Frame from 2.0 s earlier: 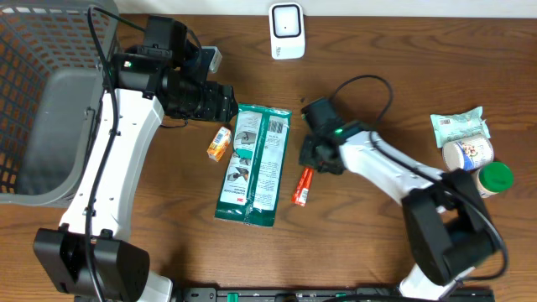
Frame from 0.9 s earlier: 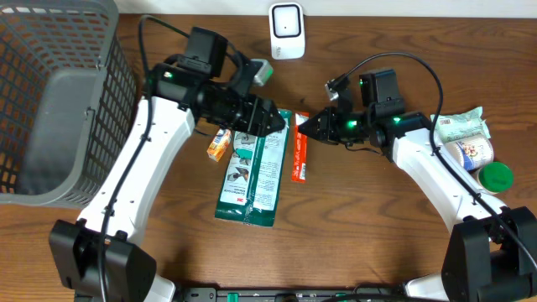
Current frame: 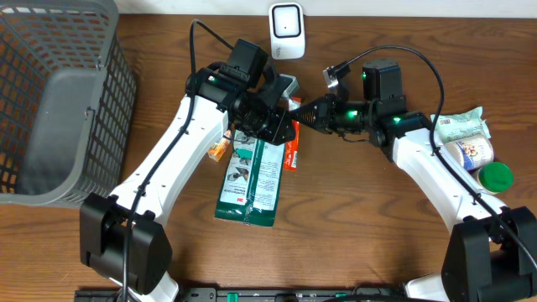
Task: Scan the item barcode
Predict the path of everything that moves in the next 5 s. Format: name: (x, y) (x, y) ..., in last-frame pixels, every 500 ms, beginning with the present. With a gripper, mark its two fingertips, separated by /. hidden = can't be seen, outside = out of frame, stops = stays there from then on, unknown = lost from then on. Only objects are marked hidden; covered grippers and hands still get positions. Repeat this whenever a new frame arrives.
red coffee stick sachet: (292, 134) (292, 130) (290, 127) (287, 128) (293, 135) (297, 146) (298, 148) (298, 148) (298, 148) (303, 149) (294, 146)
robot's left gripper: (283, 133)/(293, 136) (282, 132)/(295, 137) (283, 132)/(294, 136) (289, 134)/(290, 135) (285, 132)/(287, 132) (282, 131)/(287, 132) (284, 140)/(293, 144) (287, 141)/(305, 151) (294, 145)/(311, 155) (301, 153)/(303, 154) (292, 150)/(293, 151)
robot's right gripper: (293, 115)/(293, 115) (293, 110)/(293, 110) (291, 106)/(291, 106) (289, 106)/(289, 107) (286, 105)/(300, 114) (296, 132)/(315, 141) (347, 140)/(372, 153) (392, 144)/(422, 163) stops

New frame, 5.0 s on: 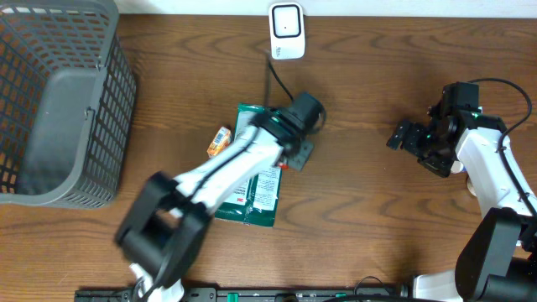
red coffee stick sachet: (294, 146) (288, 153) (285, 158) (285, 159) (288, 161) (293, 155) (291, 144) (274, 156) stops
robot's left gripper: (292, 150)/(293, 151) (284, 116)/(286, 116) (285, 145)/(305, 158) (275, 153)/(291, 169) (285, 163)/(286, 164) (289, 159)/(290, 160) (285, 135)/(286, 135) (275, 80)/(280, 83) (249, 155)/(272, 169) (260, 149)/(281, 161) (267, 155)/(278, 161)

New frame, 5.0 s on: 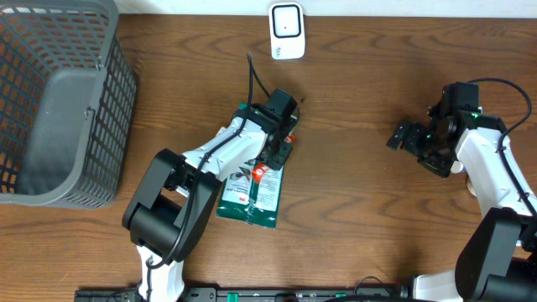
red coffee stick sachet: (274, 159) (279, 160) (283, 139) (283, 61) (283, 36) hidden hidden hidden (279, 40) (299, 81) (361, 108)
robot's left gripper: (267, 155)/(278, 161) (276, 159)/(277, 160) (281, 137)/(282, 138) (280, 50)/(281, 51) (280, 33)/(281, 34) (282, 28)/(283, 29) (277, 38)/(278, 39) (278, 38)/(279, 38) (274, 40)/(276, 42) (298, 78)/(299, 79) (358, 106)/(360, 106)
robot's right gripper: (390, 143)/(424, 164) (390, 143)/(424, 164) (390, 143)/(424, 164) (390, 143)/(424, 164) (390, 143)/(424, 164) (390, 144)/(424, 164) (390, 143)/(424, 164) (390, 144)/(424, 164) (390, 144)/(424, 164) (391, 140)/(424, 161) (446, 111)/(481, 139)

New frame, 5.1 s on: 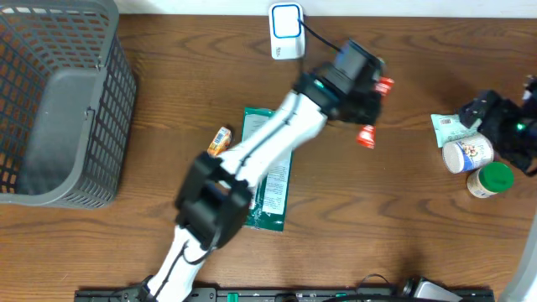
red coffee stick sachet: (375, 112) (396, 136) (418, 160) (422, 164) stops
small orange packet: (219, 143) (219, 143) (219, 143) (219, 143) (219, 143) (219, 143) (219, 143) (222, 146) (226, 151) stops
robot's left gripper: (376, 112)/(377, 113) (419, 149)/(445, 160) (352, 115)/(383, 126) (246, 124)/(247, 124) (195, 124)/(221, 126) (194, 137)/(218, 138) (183, 140)/(205, 139) (197, 147)/(215, 145) (201, 146)/(222, 145) (209, 150)/(229, 148) (214, 154)/(228, 152)
robot's right gripper: (461, 109)/(496, 139) (460, 115)/(496, 144) (449, 116)/(482, 144) (368, 134)/(401, 149) (321, 165)/(356, 172) (329, 162)/(366, 169) stops

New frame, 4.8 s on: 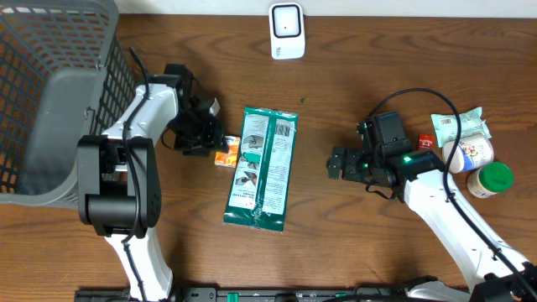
robot's left gripper: (211, 154)/(228, 152) (215, 155)/(229, 154) (220, 149)/(221, 149) (185, 69)/(187, 70) outside outside (266, 4)/(267, 6) (276, 4)/(277, 6) (287, 8)/(288, 9) (285, 9)/(285, 11) (275, 6)/(276, 8)
robot's right gripper: (329, 164)/(366, 171) (329, 164)/(366, 171) (329, 164)/(366, 171) (332, 163)/(367, 172) (378, 143)/(409, 164) (393, 123)/(425, 144) stops

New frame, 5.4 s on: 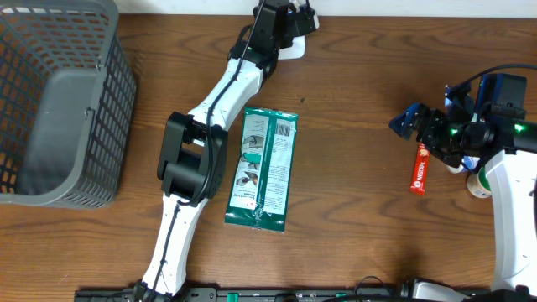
small orange packet: hidden hidden hidden hidden (369, 112) (416, 143) (434, 166) (434, 166) (434, 166) hidden hidden
robot's left gripper: (280, 8)/(280, 10) (278, 9)/(279, 11) (290, 25)/(290, 27) (328, 94)/(329, 96) (359, 109)/(361, 110) (422, 147)/(425, 148) (411, 143)/(434, 156) (341, 107)/(372, 118) (209, 106)/(239, 111) (212, 141)/(233, 143) (219, 164)/(238, 165)
robot's right gripper: (393, 123)/(425, 144) (393, 123)/(425, 144) (393, 123)/(425, 144) (393, 123)/(425, 144) (396, 121)/(424, 146) (459, 125)/(487, 160) (459, 132)/(490, 165) (458, 137)/(486, 166) (386, 138)/(418, 156) (336, 152)/(370, 163) (305, 163)/(336, 170)

